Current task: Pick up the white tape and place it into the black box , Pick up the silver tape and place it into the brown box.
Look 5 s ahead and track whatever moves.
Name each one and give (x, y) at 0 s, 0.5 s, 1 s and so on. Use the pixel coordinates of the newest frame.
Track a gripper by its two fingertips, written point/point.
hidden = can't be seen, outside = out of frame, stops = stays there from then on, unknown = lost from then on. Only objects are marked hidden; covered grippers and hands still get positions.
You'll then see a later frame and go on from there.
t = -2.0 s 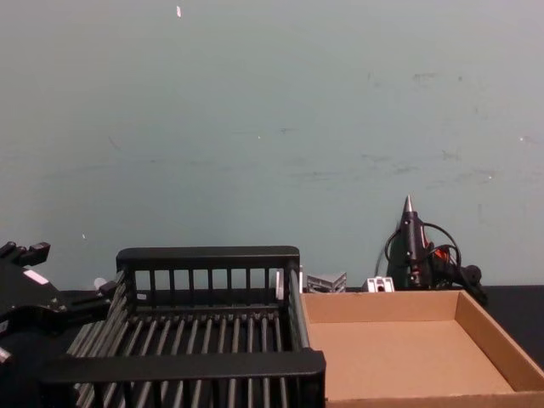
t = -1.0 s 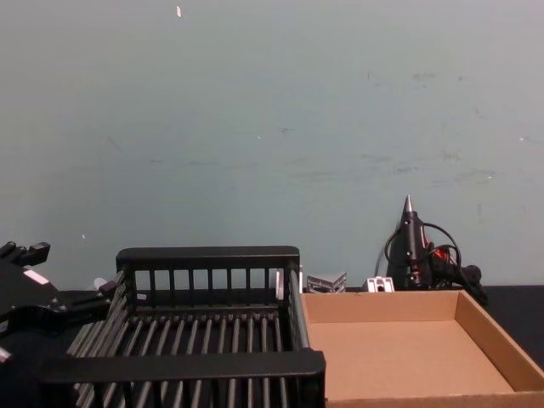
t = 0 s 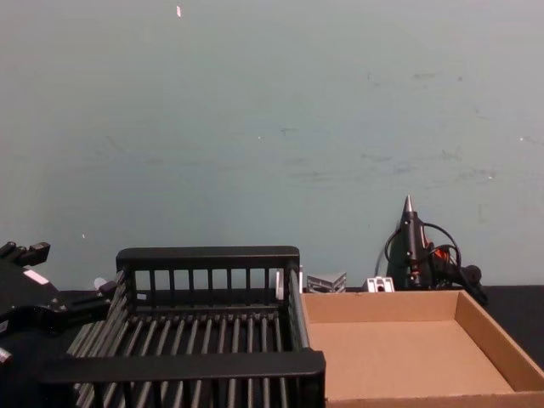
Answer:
white tape roll: hidden hidden hidden hidden (471, 366) (389, 323) (307, 281) (241, 255) (238, 296) (235, 337) (235, 337)
right gripper: outside outside outside outside (505, 336)/(515, 326) (419, 295)/(428, 286) (332, 254)/(341, 246) (260, 225)/(271, 216) (248, 239)/(265, 226) (236, 252)/(258, 235) (227, 261)/(269, 230)

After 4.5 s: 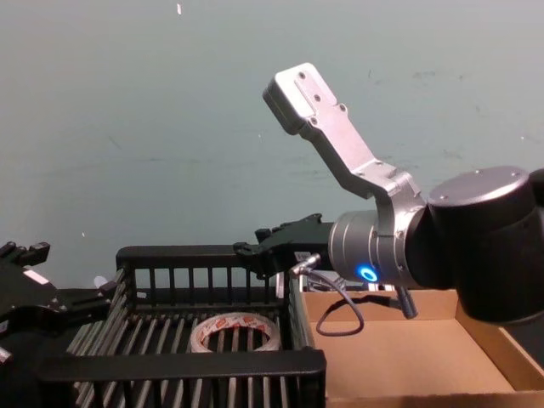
right gripper: (236, 252)/(258, 235) (227, 261)/(269, 230) (221, 266)/(276, 225) (235, 258)/(292, 221) (283, 260)/(341, 228) (347, 309)/(405, 271) (382, 377)/(437, 347) (384, 406)/(434, 401) outside outside outside

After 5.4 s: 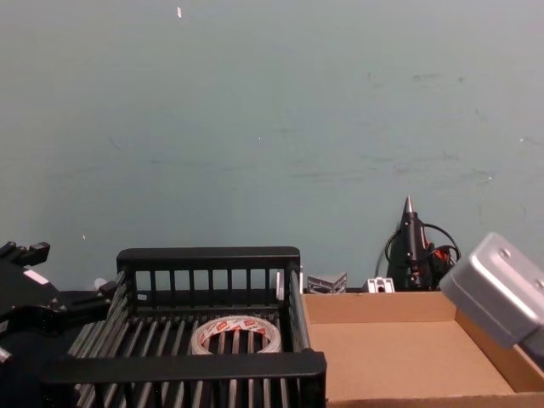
silver tape roll: hidden hidden hidden hidden hidden hidden (394, 382) (398, 370) (405, 348) (412, 326) (415, 328)
right gripper: outside outside outside outside outside (450, 406)/(464, 406) (417, 375)/(430, 366) (399, 343)/(413, 329) (408, 326)/(420, 315) (416, 309)/(428, 300) (419, 311)/(432, 303)

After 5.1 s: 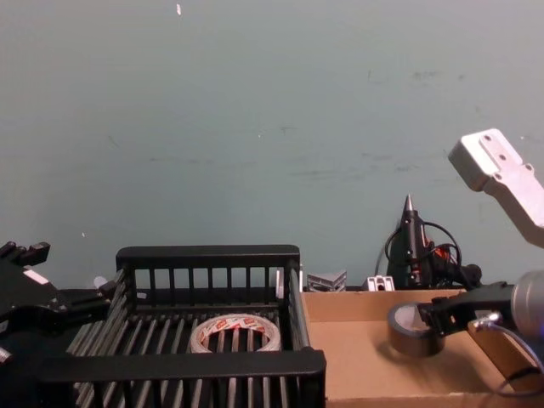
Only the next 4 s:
silver tape roll: (416, 330) (421, 347) stops
right gripper: (420, 312)/(433, 304) (407, 315)/(442, 300) (398, 320)/(453, 294) (399, 303)/(457, 271) (402, 281)/(458, 244) (419, 297)/(481, 256) (441, 334)/(511, 291) (441, 345)/(512, 304) (440, 345)/(511, 304)

